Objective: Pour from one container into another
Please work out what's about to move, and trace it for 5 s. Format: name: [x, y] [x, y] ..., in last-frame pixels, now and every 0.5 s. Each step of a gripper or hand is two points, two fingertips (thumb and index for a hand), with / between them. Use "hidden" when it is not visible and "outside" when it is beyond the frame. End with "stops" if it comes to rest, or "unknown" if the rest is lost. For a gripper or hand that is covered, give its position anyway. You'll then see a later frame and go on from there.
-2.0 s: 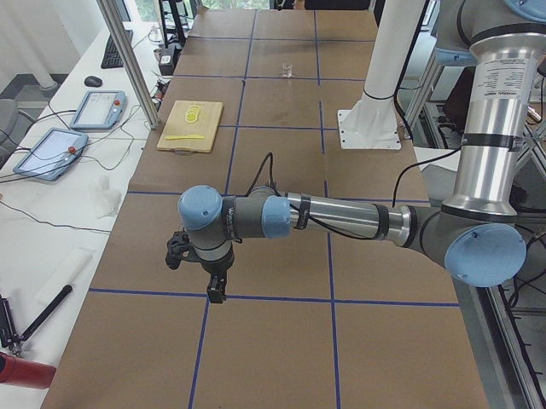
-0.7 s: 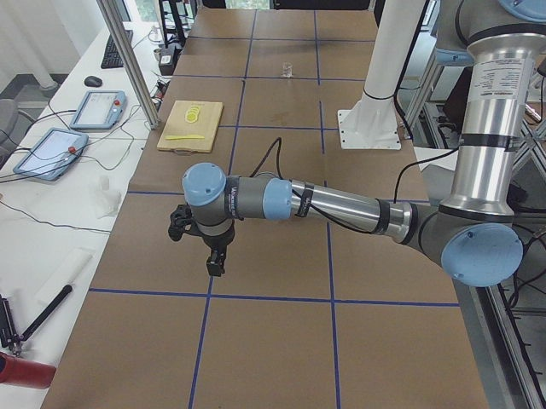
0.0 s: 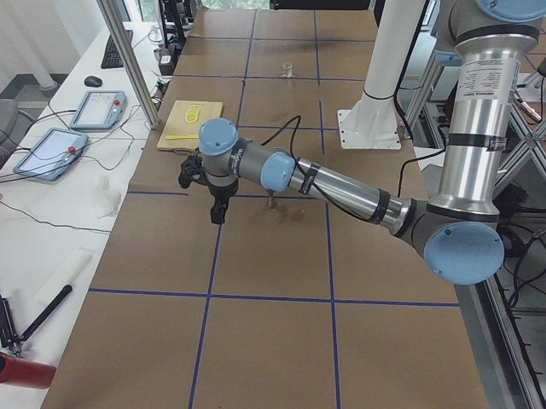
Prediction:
reacher stick with green handle: hidden hidden [96, 21] [94, 28] [91, 36] [90, 40] [85, 43] [72, 45] [68, 56] [69, 63] [71, 65]
hand on the left: outside outside outside outside [85, 28]/[83, 33] [85, 26]/[83, 31] [80, 22]/[77, 28] [66, 20]/[63, 26] [55, 27]/[52, 34] [50, 30]/[47, 38] [47, 28]/[46, 37]
hand on the right: outside outside outside outside [133, 24]/[142, 22] [133, 24]/[142, 22] [133, 24]/[142, 22] outside [89, 8]/[92, 12] stops
robot's left gripper: [221, 222]/[231, 196] [231, 189]/[236, 166] [246, 165]/[250, 142] [254, 160]/[257, 141] [268, 172]/[268, 153] [276, 188]/[275, 168] [277, 193]/[277, 173] [278, 196]/[278, 178] [278, 203]/[278, 185] [278, 211]/[278, 193] [277, 215]/[277, 198]

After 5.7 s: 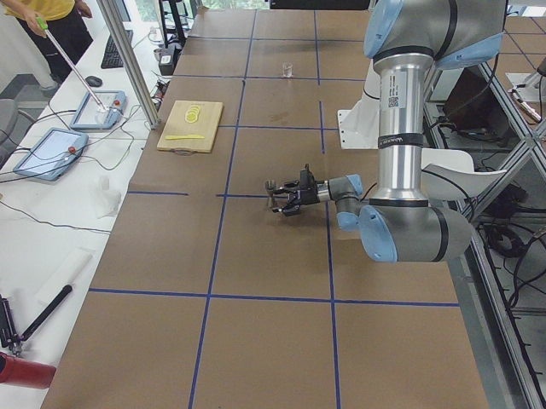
steel jigger: [270, 194] [270, 194] [270, 194] [270, 194] [270, 194] [270, 190] [267, 174] [263, 154] [260, 128] [258, 114] [258, 106]
reacher stick with green handle: [74, 68] [81, 87] [87, 106] [92, 121] stops
hand on the left: [43, 26]/[44, 36] [47, 35]/[49, 45] [51, 45]/[54, 53] [55, 54]/[57, 62] [58, 61]/[57, 68] [61, 66]/[56, 73] outside outside outside outside outside
hand on the right: [84, 13]/[90, 17] [75, 19]/[80, 24] [66, 26]/[70, 30] [58, 31]/[62, 36] [55, 32]/[58, 37] [52, 33]/[55, 38] outside outside outside outside outside
robot's left gripper: [272, 210]/[273, 194] [268, 208]/[269, 192] [266, 205]/[267, 192] [265, 201]/[266, 192] [265, 202]/[266, 196] [264, 195]/[265, 191] [262, 180]/[264, 176] [258, 161]/[260, 157] [254, 133]/[256, 130] [255, 120]/[258, 117] [256, 108]/[259, 105]
robot's right gripper: [272, 13]/[266, 6] [272, 13]/[266, 6] [272, 13]/[266, 6] [272, 13]/[266, 6] [272, 13]/[266, 6] [271, 13]/[266, 6] [271, 12]/[266, 6] [269, 12]/[264, 5] [264, 14]/[258, 7] [263, 24]/[258, 19] [268, 36]/[264, 32]

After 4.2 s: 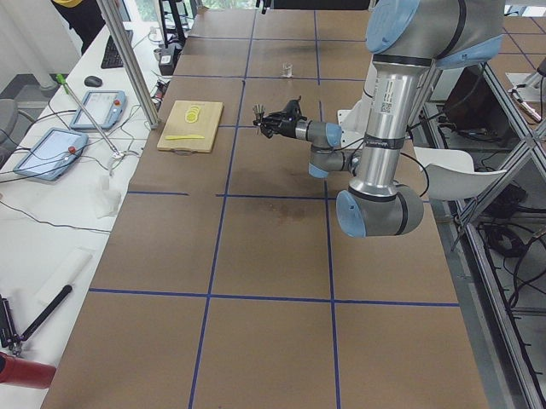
steel jigger: [258, 118] [258, 111] [258, 104] stops
robot's left gripper: [254, 124]/[256, 121] [256, 116]/[258, 114] [255, 105]/[258, 103] stops
robot's right gripper: [263, 17]/[257, 11] [265, 28]/[259, 24] [272, 42]/[268, 38] [281, 57]/[278, 51] [287, 64]/[285, 55] [292, 67]/[290, 58] [292, 70]/[291, 61] [292, 75]/[291, 66] [292, 78]/[291, 68] [289, 78]/[288, 69] [287, 78]/[286, 69]

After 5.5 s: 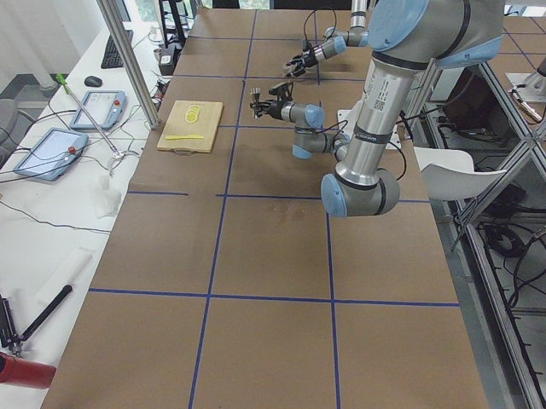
steel jigger: [256, 102] [256, 102] [256, 102] [256, 102] [255, 102] [256, 102] [260, 100] [265, 99] [268, 98] [271, 98] [273, 98]
small clear glass cup: [288, 70] [288, 70] [288, 70] [287, 69] [286, 66] [285, 64] [285, 66] [284, 67] [281, 67] [275, 65] [271, 64]
robot's left gripper: [251, 106]/[254, 104] [251, 106]/[254, 105] [251, 107]/[254, 105] [250, 106]/[254, 105] [250, 106]/[254, 105] [251, 106]/[254, 104] [256, 105]/[259, 103] [260, 102]/[264, 100] [266, 102]/[269, 100] stops
robot's right gripper: [286, 78]/[285, 69] [285, 78]/[285, 69] [285, 78]/[284, 70] [283, 79]/[283, 74] [281, 76]/[281, 71] [281, 71]/[280, 66] [281, 74]/[279, 68] [281, 76]/[278, 70] [277, 77]/[274, 70] [267, 72]/[264, 65] [267, 73]/[264, 65]

